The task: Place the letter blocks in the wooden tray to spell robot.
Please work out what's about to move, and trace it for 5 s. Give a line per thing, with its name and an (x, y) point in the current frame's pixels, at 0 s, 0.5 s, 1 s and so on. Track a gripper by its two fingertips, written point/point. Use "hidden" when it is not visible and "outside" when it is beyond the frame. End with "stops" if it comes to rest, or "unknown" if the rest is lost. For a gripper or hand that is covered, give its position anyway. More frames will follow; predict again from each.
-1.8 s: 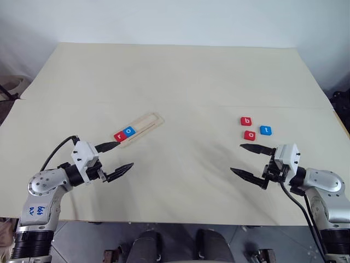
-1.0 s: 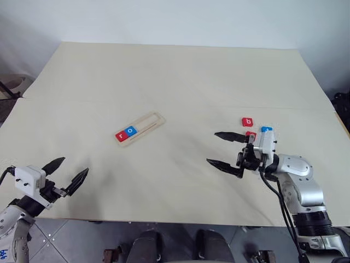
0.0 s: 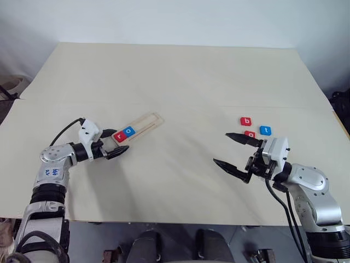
wooden tray: (138, 130) (159, 141) (179, 152) (190, 158) (189, 159) (189, 159) (186, 158) (188, 159) (187, 159) (186, 159) (184, 159)
red letter r block: (120, 136) (140, 144) (160, 152) (171, 156) (171, 154) (172, 154) (170, 155) (171, 154) (170, 155) (169, 155) (167, 155)
blue letter o block: (129, 131) (150, 141) (171, 151) (182, 156) (182, 156) (182, 156) (180, 156) (182, 156) (180, 156) (180, 156) (177, 156)
left gripper: (117, 130)/(130, 146) (138, 137)/(145, 155) (159, 144)/(161, 164) (171, 147)/(171, 168) (164, 143)/(166, 165) (141, 143)/(145, 165) (137, 143)/(145, 166) (143, 139)/(151, 162) (144, 139)/(153, 162) stops
right gripper: (225, 134)/(213, 159) (239, 141)/(225, 165) (253, 147)/(238, 172) (268, 161)/(251, 185) (269, 160)/(252, 183) (298, 162)/(273, 176) (290, 138)/(265, 148) (280, 131)/(256, 140) (276, 127)/(253, 136) (256, 119)/(239, 123) (247, 117)/(235, 121)

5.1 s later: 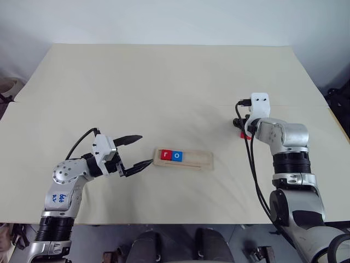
red letter b block: (242, 121) (244, 128) (242, 147) (240, 159) (240, 159) (243, 160) (243, 159) (236, 154) (211, 155) (196, 155) (192, 158)
left gripper: (143, 136)/(154, 159) (148, 136)/(157, 159) (149, 138)/(157, 162) (148, 141)/(154, 166) (146, 150)/(149, 178) (149, 150)/(153, 178) (150, 148)/(154, 176) (152, 144)/(156, 171) (154, 141)/(158, 167) stops
right gripper: (246, 117)/(235, 121) (248, 124)/(238, 127) (255, 131)/(239, 140) (260, 145)/(241, 159) (242, 153)/(238, 178) (240, 152)/(237, 174) (243, 149)/(240, 168) (235, 148)/(232, 160) (209, 149)/(206, 160) (193, 149)/(191, 160) (191, 145)/(188, 163)

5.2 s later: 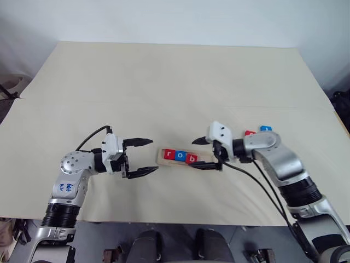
left gripper: (154, 141)/(159, 167) (153, 141)/(158, 166) (152, 140)/(158, 166) (151, 139)/(157, 165) (150, 138)/(157, 164) (148, 138)/(155, 163) (146, 139)/(154, 164) (141, 143)/(148, 168) (140, 141)/(147, 166) (144, 138)/(151, 162) (148, 136)/(155, 160)
right gripper: (191, 143)/(188, 164) (199, 157)/(199, 160) (194, 155)/(194, 157) (193, 154)/(193, 156) (192, 158)/(192, 160) (184, 161)/(184, 163) (195, 161)/(195, 164) (225, 162)/(223, 169) (255, 155)/(246, 169) (280, 150)/(262, 166) (296, 151)/(274, 165)

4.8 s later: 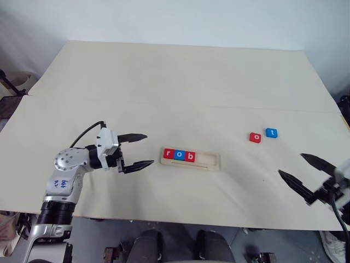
red letter o block: (255, 138) (255, 137) (254, 137) (251, 136) (247, 134) (244, 138) (246, 159) (248, 163) (249, 163) (237, 160) (206, 156)
blue letter t block: (272, 133) (271, 132) (270, 132) (269, 131) hidden hidden (265, 130) stops
left gripper: (148, 136)/(154, 161) (149, 136)/(156, 160) (151, 136)/(158, 160) (150, 135)/(158, 159) (149, 134)/(158, 159) (149, 134)/(158, 159) (152, 133)/(160, 158) (153, 138)/(160, 164) (154, 144)/(159, 172) stops
right gripper: (300, 154)/(278, 170) (291, 146)/(269, 158) (281, 139)/(259, 147) (272, 133)/(251, 137) (259, 132)/(244, 137) (250, 136)/(239, 140) (253, 156)/(237, 157) (251, 158)/(240, 163) (247, 156)/(244, 167) (234, 154)/(233, 165) (204, 150)/(201, 161)

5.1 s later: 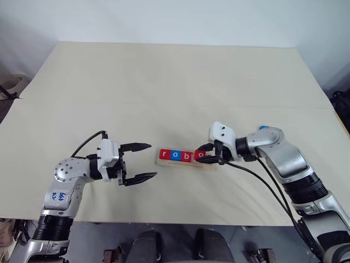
left gripper: (152, 146)/(157, 173) (151, 145)/(157, 172) (151, 144)/(157, 171) (150, 144)/(157, 171) (150, 144)/(157, 170) (152, 143)/(158, 169) (153, 142)/(159, 169) (153, 142)/(160, 168) (152, 142)/(159, 169) (155, 138)/(162, 162) (158, 135)/(165, 160)
right gripper: (197, 149)/(195, 160) (195, 148)/(193, 160) (194, 146)/(192, 161) (192, 159)/(191, 162) (201, 163)/(200, 165) (203, 160)/(203, 162) (205, 156)/(205, 159) (202, 157)/(202, 159) (213, 153)/(213, 156) (286, 161)/(265, 175) (285, 142)/(264, 149)

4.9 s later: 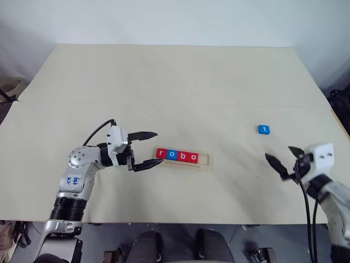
blue letter t block: (264, 129) (267, 130) (260, 145) (253, 159) (252, 163) (253, 164) (232, 155) (220, 158) (207, 161) stops
left gripper: (158, 134)/(165, 159) (159, 136)/(166, 162) (159, 137)/(166, 162) (159, 137)/(166, 163) (157, 137)/(165, 162) (165, 145)/(168, 174) (158, 144)/(164, 171) (156, 143)/(163, 169) (153, 142)/(161, 168) stops
right gripper: (288, 146)/(265, 153) (274, 127)/(257, 129) (267, 142)/(251, 144) (260, 157)/(244, 158) (266, 145)/(249, 159) (253, 151)/(249, 170) (232, 149)/(230, 161) (219, 148)/(217, 165) (206, 147)/(203, 169) (206, 163)/(205, 169) (206, 164)/(206, 167)

